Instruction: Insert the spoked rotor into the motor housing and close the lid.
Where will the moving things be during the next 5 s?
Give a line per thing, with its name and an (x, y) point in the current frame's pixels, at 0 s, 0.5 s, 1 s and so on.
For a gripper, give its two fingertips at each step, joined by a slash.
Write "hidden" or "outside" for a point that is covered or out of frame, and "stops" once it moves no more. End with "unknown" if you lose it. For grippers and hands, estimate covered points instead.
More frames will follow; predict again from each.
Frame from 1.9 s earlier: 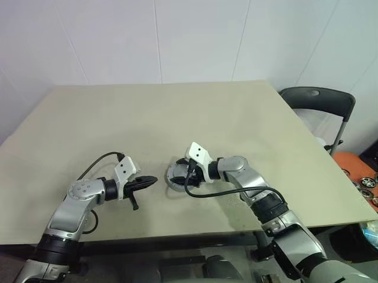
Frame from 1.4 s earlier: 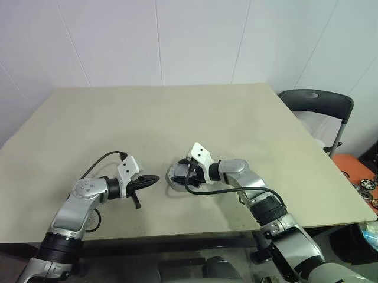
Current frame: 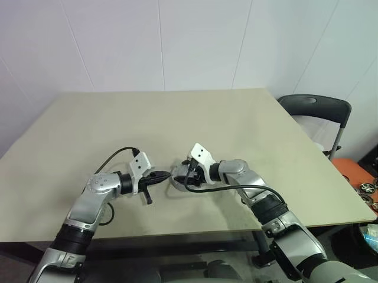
grey round lid: (185, 175) (186, 176) (187, 178) (189, 179) (189, 179) (189, 179) (189, 179) (189, 179) (188, 179) (182, 178) (175, 177)
grey round motor housing: (185, 179) (186, 180) (187, 181) (188, 183) (188, 182) (188, 182) (189, 182) (189, 182) (188, 182) (181, 182) (175, 181)
left gripper: (171, 174)/(169, 176) (179, 172)/(178, 175) (185, 171)/(183, 173) (186, 170)/(184, 172) (187, 171)/(185, 173) (188, 173)/(186, 176) (187, 175)/(185, 177) (187, 175)/(185, 177) (187, 175)/(185, 177) (185, 174)/(183, 176) (182, 171)/(180, 173)
right gripper: (173, 178)/(181, 163) (175, 179)/(184, 162) (178, 180)/(187, 163) (186, 178)/(193, 163) (190, 176)/(199, 160) (191, 176)/(200, 160) (194, 169)/(201, 159) (199, 179)/(200, 176) (194, 181)/(190, 179) (192, 183)/(183, 177) (189, 180)/(177, 168)

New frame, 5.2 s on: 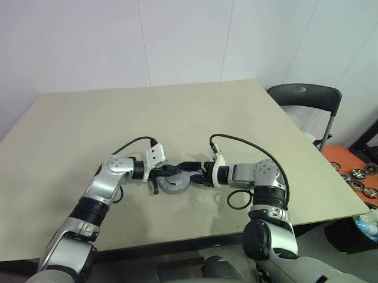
grey round lid: (174, 177) (173, 176) (174, 173) (174, 171) (179, 154) (180, 138) (176, 138) (171, 139) (173, 138) (173, 135) (173, 135)
grey round motor housing: (174, 180) (172, 179) (173, 177) (174, 175) (179, 158) (180, 142) (176, 142) (171, 143) (173, 142) (173, 139) (173, 139)
left gripper: (181, 170)/(180, 172) (159, 177)/(158, 180) (162, 169)/(160, 171) (164, 160)/(163, 163) (162, 149)/(160, 154) (166, 134)/(164, 141) (170, 127)/(166, 138) (174, 127)/(170, 140) (176, 127)/(172, 139) (173, 122)/(170, 135) (173, 122)/(169, 135)
right gripper: (187, 179)/(175, 167) (179, 180)/(170, 169) (179, 178)/(172, 169) (179, 176)/(173, 168) (183, 160)/(180, 151) (183, 146)/(181, 135) (180, 146)/(177, 135) (177, 147)/(173, 137) (178, 147)/(174, 136) stops

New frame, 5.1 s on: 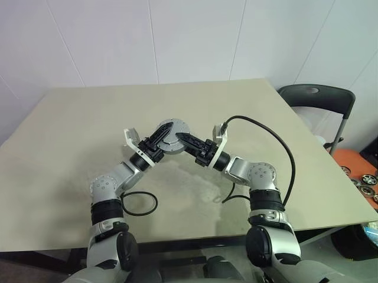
grey round lid: (173, 135) (175, 136) (139, 131) (114, 146) (114, 151) (116, 152) hidden hidden hidden hidden hidden
grey round motor housing: (173, 139) (175, 140) (139, 135) (114, 149) (114, 154) (116, 155) hidden hidden hidden hidden hidden
left gripper: (173, 122)/(169, 135) (175, 123)/(172, 136) (136, 121)/(136, 133) (111, 135)/(113, 147) (112, 140)/(116, 152) (107, 144)/(127, 153) (133, 136)/(153, 147) (150, 137)/(167, 152) (154, 138)/(170, 155) (158, 138)/(173, 157) (160, 138)/(174, 158)
right gripper: (178, 144)/(175, 134) (176, 149)/(172, 136) (176, 147)/(172, 137) (175, 145)/(172, 136) (176, 146)/(173, 137) (174, 147)/(172, 143) (191, 147)/(198, 138) (205, 160)/(214, 144) (205, 162)/(214, 144) stops

